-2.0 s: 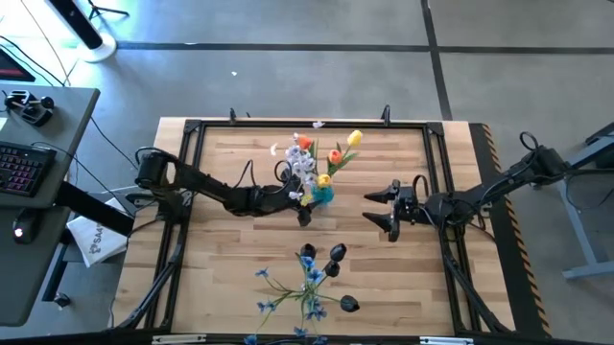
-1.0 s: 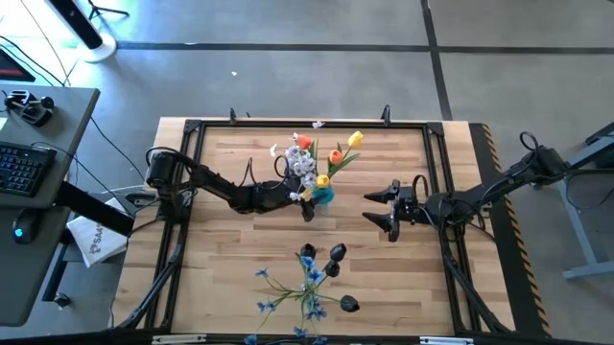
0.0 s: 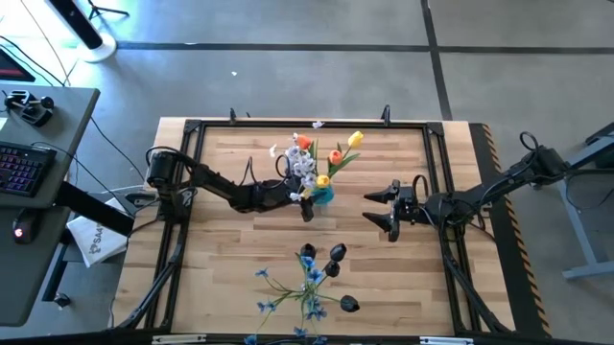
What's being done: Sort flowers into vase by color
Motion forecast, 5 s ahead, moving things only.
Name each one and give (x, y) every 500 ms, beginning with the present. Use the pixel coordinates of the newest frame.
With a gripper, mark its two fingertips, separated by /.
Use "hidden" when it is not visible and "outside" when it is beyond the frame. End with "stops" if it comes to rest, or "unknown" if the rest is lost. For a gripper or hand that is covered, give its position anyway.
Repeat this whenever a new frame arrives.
teal vase of tulips and white blossoms: (322, 194) (301, 182) (265, 159) (248, 147) stops
robot's left gripper: (320, 180)/(325, 192) (304, 170)/(310, 180) (250, 145)/(259, 151) (239, 135)/(249, 139) (239, 138)/(254, 148) (236, 140)/(249, 151) (223, 151)/(237, 162) (242, 199)/(252, 214) (260, 231)/(268, 247) (283, 254)/(291, 272) (286, 255)/(294, 273)
robot's right gripper: (363, 214)/(364, 198) (362, 214)/(364, 198) (362, 213)/(364, 197) (363, 210)/(365, 195) (362, 211)/(365, 196) (362, 211)/(365, 196) (363, 225)/(362, 208) (350, 259)/(345, 240) (329, 289)/(321, 270) (312, 307)/(303, 288) (307, 304)/(301, 289)

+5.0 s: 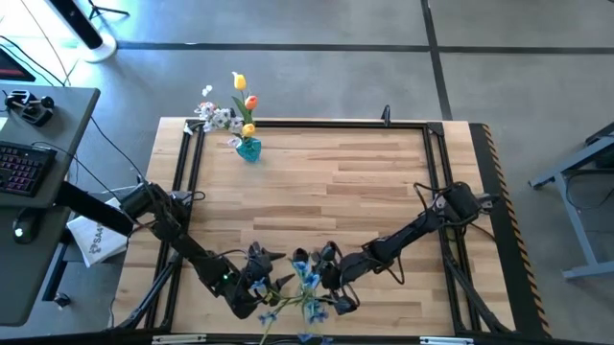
clear vase of blue and black flowers: (307, 291) (328, 259) (359, 213) (385, 169) (392, 158) (389, 158) stops
robot's right gripper: (307, 304)/(301, 289) (312, 285)/(310, 276) (364, 185)/(369, 179) (389, 154)/(395, 150) (390, 149)/(398, 145) (386, 150)/(394, 146) (382, 156)/(394, 147) (382, 156)/(394, 147) (386, 157)/(399, 148) (393, 164)/(405, 158) (382, 192)/(383, 189)

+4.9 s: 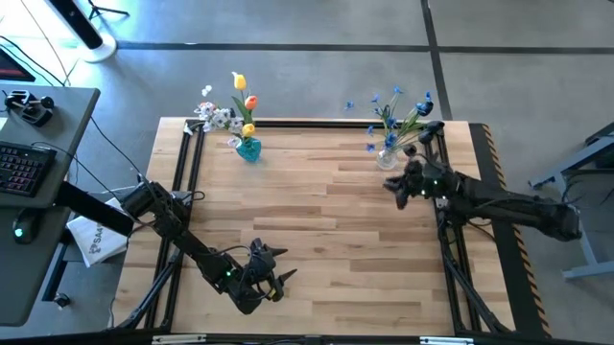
robot's left gripper: (287, 250)/(296, 268) (287, 252)/(296, 269) (289, 250)/(297, 268) (276, 219)/(277, 230) (253, 203)/(253, 204) (242, 200)/(242, 200) (245, 188)/(245, 188) stops
robot's right gripper: (384, 183)/(388, 178) (393, 228)/(393, 227) (392, 216)/(392, 216) (386, 198)/(386, 198) stops

